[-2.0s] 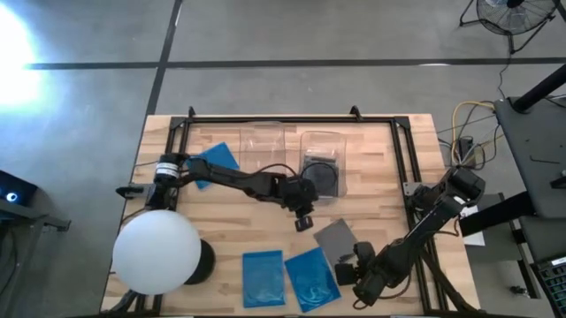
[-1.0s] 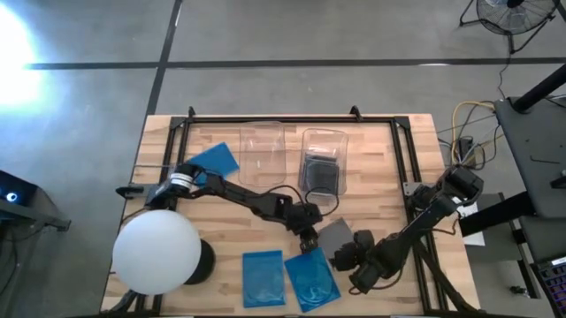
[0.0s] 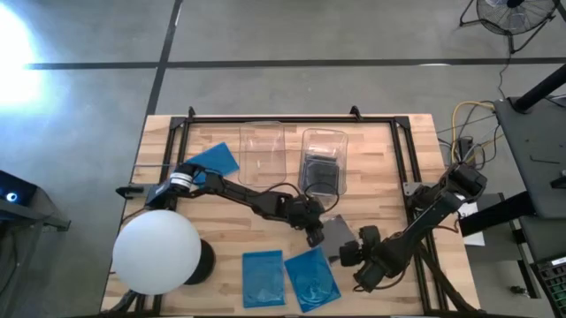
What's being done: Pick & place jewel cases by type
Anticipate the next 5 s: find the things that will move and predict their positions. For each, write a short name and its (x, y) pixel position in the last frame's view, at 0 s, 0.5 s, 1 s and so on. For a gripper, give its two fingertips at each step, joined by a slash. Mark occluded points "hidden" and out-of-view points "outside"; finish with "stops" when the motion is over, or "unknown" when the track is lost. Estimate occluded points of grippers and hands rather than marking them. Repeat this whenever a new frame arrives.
gray jewel case: (337, 239) (336, 239) (334, 238) (327, 236) (319, 232) (315, 229) (313, 228) (310, 227) (310, 226) (307, 225) (305, 223)
robot's left gripper: (322, 223)/(323, 225) (319, 222)/(320, 223) (316, 231)/(317, 232) (304, 237)/(305, 239) (297, 234)/(297, 236) (294, 233)/(294, 234) (290, 226)/(290, 228) (283, 223)/(283, 225) (291, 225)/(291, 227) (286, 226)/(286, 228) (283, 227)/(284, 228)
robot's right gripper: (353, 253)/(364, 252) (352, 262)/(362, 260) (348, 252)/(358, 251) (335, 247)/(343, 246) (329, 240)/(337, 240) (325, 231)/(332, 231) (322, 232)/(328, 232) (327, 235)/(335, 235) (324, 235)/(333, 236) (319, 235)/(327, 234) (306, 230)/(313, 228)

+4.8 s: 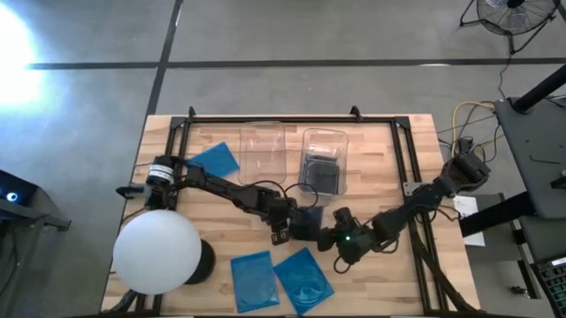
gray jewel case: (305, 223) (306, 223) (303, 230) (302, 232) (308, 207) (315, 183) (319, 175) stops
blue jewel case: (212, 165) (212, 165) (212, 165) (212, 165) (212, 165) (212, 165) (212, 165) (212, 165) (212, 165) (214, 169) (229, 184)
robot's left gripper: (282, 227)/(283, 228) (284, 226)/(285, 228) (288, 225)/(288, 227) (281, 224)/(282, 226) (274, 202)/(275, 204) (273, 200)/(274, 202) (263, 202)/(265, 203) (245, 200)/(246, 202) (217, 174)/(218, 176) (215, 171)/(216, 172) (224, 204)/(225, 205)
robot's right gripper: (313, 233)/(320, 231) (305, 232)/(312, 230) (307, 231)/(309, 231) (313, 244)/(313, 244) (334, 192)/(335, 193) (336, 168)/(337, 169) (326, 191)/(334, 192) (337, 217)/(346, 211) (333, 253)/(342, 247) stops

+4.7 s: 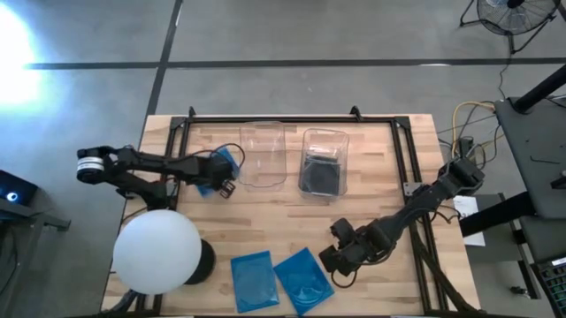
blue jewel case: (215, 171) (238, 193) (261, 215) (271, 223) (279, 226) (283, 226) (282, 226) (280, 221) (282, 222) (288, 202) (267, 155)
robot's left gripper: (215, 183)/(217, 184) (236, 213)/(237, 214) (271, 230)/(272, 231) (284, 225)/(284, 227) (249, 217)/(250, 218) (253, 224)/(255, 226) (262, 228)/(263, 230) (262, 229)/(262, 231) (264, 227)/(265, 228) (254, 216)/(255, 217) (252, 206)/(253, 207)
robot's right gripper: (329, 254)/(338, 247) (332, 253)/(342, 246) (328, 244)/(338, 239) (308, 231)/(318, 230) (296, 231)/(306, 231) (295, 226)/(307, 227) (289, 232)/(300, 232) (283, 223)/(291, 221) (283, 228)/(288, 227) (295, 224)/(295, 224) (275, 161)/(276, 161)

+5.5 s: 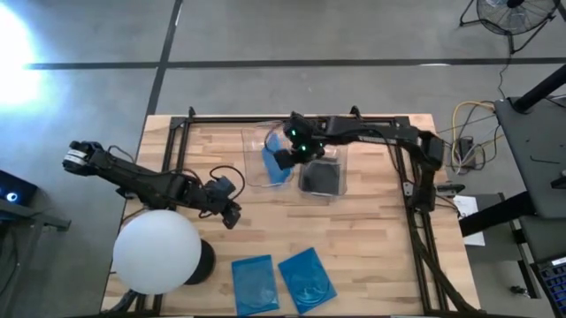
blue jewel case: (276, 160) (272, 167) (270, 170) stops
blue jewel case: (255, 285) (255, 285) (255, 285) (255, 284) (256, 263) (254, 245) (249, 240) (247, 231) (251, 231) (278, 170) (275, 168)
blue jewel case: (307, 281) (307, 281) (307, 281) (307, 281) (307, 281) (307, 283) (307, 273) (310, 252) stops
robot's left gripper: (240, 207)/(241, 208) (236, 213)/(237, 214) (240, 249)/(240, 251) (244, 268)/(243, 270) (252, 226)/(253, 228) (232, 228)/(232, 230) (230, 235)/(231, 236) (231, 237)/(231, 238) (236, 235)/(237, 237) (241, 221)/(242, 222) (243, 219)/(243, 220)
robot's right gripper: (282, 167)/(290, 165) (291, 208)/(300, 202) (314, 272)/(322, 262) (311, 276)/(319, 267) (297, 262)/(307, 257) (274, 247)/(284, 245) (254, 247)/(263, 247) (245, 229)/(253, 227) (254, 235)/(257, 235) (282, 177)/(282, 177) (277, 165)/(287, 165)

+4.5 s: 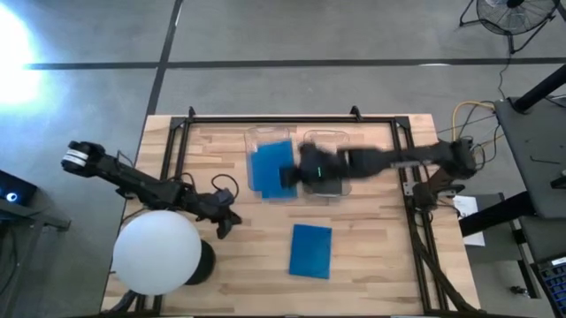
blue jewel case: (310, 252) (310, 252) (310, 252) (310, 252) (298, 250) (302, 257) (307, 261) (306, 262) (302, 266) (300, 278) (303, 273)
robot's left gripper: (241, 221)/(242, 222) (243, 219)/(243, 220) (247, 224)/(247, 226) (271, 244)/(271, 246) (277, 252)/(277, 253) (273, 252)/(273, 254) (277, 251)/(278, 252) (285, 253)/(285, 255) (277, 258)/(277, 260) (279, 258)/(279, 260) (276, 251)/(276, 253)
robot's right gripper: (282, 177)/(282, 177) (277, 165)/(287, 165) (329, 231)/(342, 226) (324, 255)/(337, 255) (308, 259)/(319, 258) (291, 248)/(298, 246) (307, 252)/(317, 250) (321, 272)/(332, 272) (305, 264)/(313, 264) (297, 261)/(305, 260) (303, 273)/(303, 272)

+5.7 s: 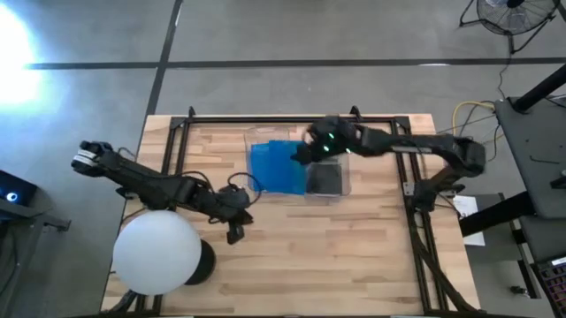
blue jewel case: (287, 167) (269, 165) stops
robot's left gripper: (254, 220)/(254, 222) (244, 206)/(244, 207) (240, 193)/(240, 195) (220, 165)/(220, 167) (225, 174)/(225, 176) (225, 179)/(224, 181) stops
robot's right gripper: (292, 161)/(293, 161) (271, 155)/(276, 155) (283, 150)/(288, 142) (344, 158)/(348, 152) (365, 182)/(363, 176) (369, 188)/(366, 181) (359, 196)/(358, 190) (360, 196)/(358, 190) (357, 198)/(356, 192) (356, 190)/(356, 184) (356, 185)/(357, 178)

